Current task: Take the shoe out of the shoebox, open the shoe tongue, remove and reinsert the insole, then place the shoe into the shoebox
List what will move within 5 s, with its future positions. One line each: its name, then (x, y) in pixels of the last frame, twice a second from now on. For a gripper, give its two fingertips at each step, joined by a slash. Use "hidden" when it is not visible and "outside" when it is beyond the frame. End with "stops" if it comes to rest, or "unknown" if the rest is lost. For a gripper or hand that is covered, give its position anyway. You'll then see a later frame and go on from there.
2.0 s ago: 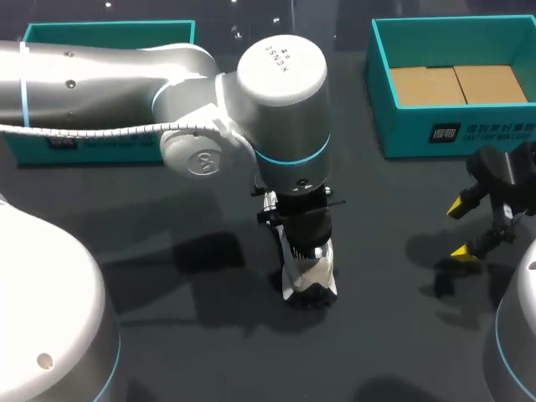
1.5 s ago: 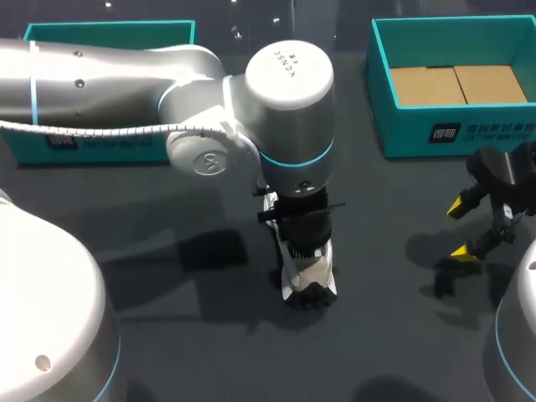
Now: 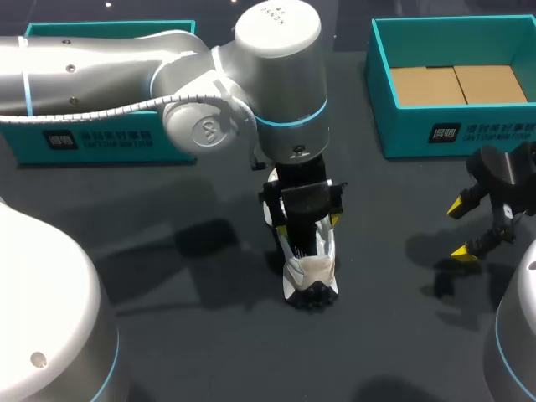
robot's left gripper: (329, 222)/(288, 231) (323, 209)/(282, 217) (313, 189)/(286, 195) (309, 201)/(296, 204) (307, 231)/(294, 233) (307, 230)/(292, 233) (317, 232)/(294, 236) (322, 223)/(273, 238) (323, 226)/(280, 254) (312, 225)/(288, 268) (306, 238)/(308, 284)

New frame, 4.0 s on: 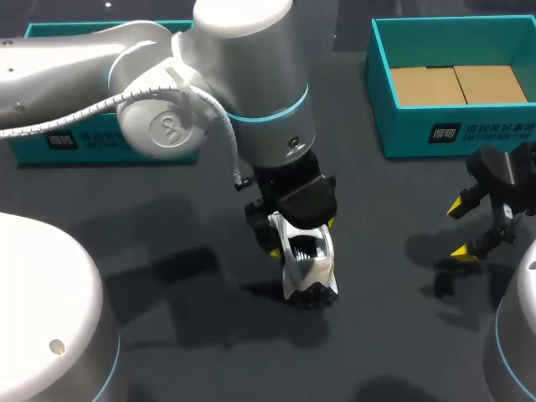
beige sneaker: (301, 234) (301, 234) (301, 234) (301, 234) (301, 234) (301, 234) (301, 234) (301, 234) (308, 229) (301, 180) (266, 102)
robot's left gripper: (323, 226)/(280, 254) (312, 225)/(288, 268) (306, 238)/(308, 284) (310, 251)/(321, 295) (312, 261)/(322, 304) (313, 271)/(320, 308) (312, 281)/(316, 302) (312, 285)/(316, 303) (317, 289)/(319, 297) (305, 241)/(305, 249) (264, 159)/(263, 166)

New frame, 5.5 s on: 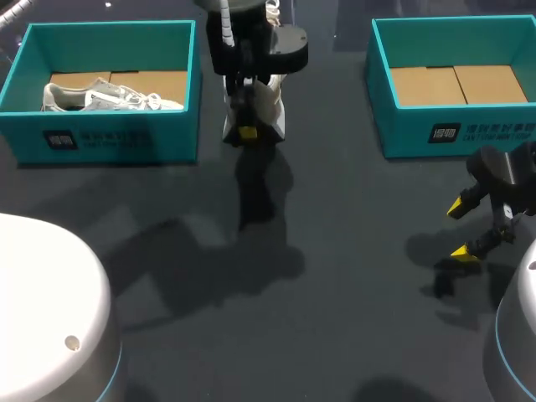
beige sneaker: (255, 74) (217, 43) (138, 10) (79, 1) (69, 0) (72, 2) (75, 3) (81, 9) (93, 23) (104, 37) (109, 46)
robot's left gripper: (252, 130)/(251, 136) (212, 89)/(211, 95) (127, 41)/(126, 46) (59, 13)/(56, 18) (45, 10)/(41, 14) (21, 12)/(14, 16) (21, 8)/(13, 10) (13, 17)/(5, 17) (24, 24)/(16, 23) (36, 30)/(28, 30) (41, 48)/(34, 47)

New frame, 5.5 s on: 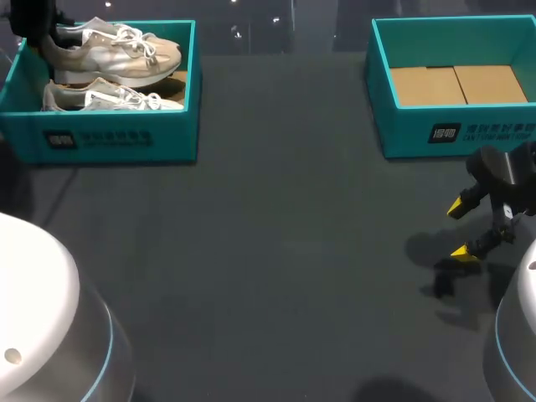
beige sneaker: (114, 55) (118, 61) (121, 67) (122, 69) stops
robot's left gripper: (49, 56)/(42, 55) (56, 61)/(49, 60) (61, 65)/(54, 64) (67, 70)/(60, 69) (70, 74)/(57, 72) (78, 60)/(51, 58) (73, 43)/(35, 41) (62, 50)/(20, 48) (57, 61)/(15, 58) (58, 88)/(16, 85) (62, 100)/(26, 99)

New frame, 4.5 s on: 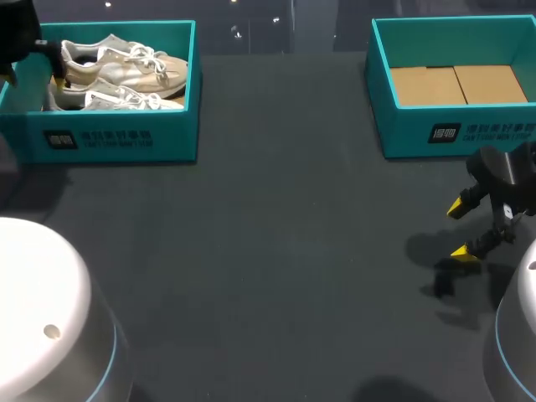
white sneaker with navy logo: (111, 111) (111, 111) (111, 111) (110, 111) (108, 109) (103, 99) (96, 83) (88, 67) (86, 46) (91, 25) (122, 32)
robot's left gripper: (58, 88)/(16, 85) (62, 100)/(26, 99) (64, 110)/(36, 108) (62, 117)/(38, 116) (53, 119)/(44, 118) (41, 110)/(34, 109) (33, 99)/(26, 99) (20, 77)/(13, 77) (9, 46)/(1, 46) (10, 24)/(1, 24) (33, 25)/(23, 24)

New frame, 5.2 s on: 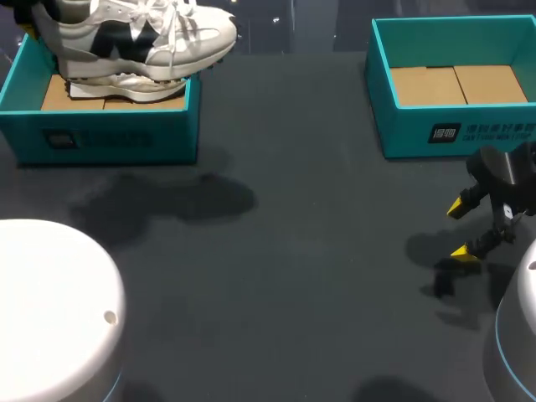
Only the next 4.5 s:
white sneaker with navy logo: (137, 40) (185, 95) (227, 153) (252, 176) (273, 208) (292, 237) (303, 255) (307, 260) (311, 264) (312, 264)
robot's left gripper: (50, 41)/(40, 40) (88, 96)/(78, 96) (132, 154)/(123, 154) (150, 166)/(140, 165) (180, 206)/(171, 206) (206, 233)/(197, 233) (219, 249)/(210, 249) (228, 254)/(220, 254) (230, 260)/(223, 260) (232, 263)/(224, 263)

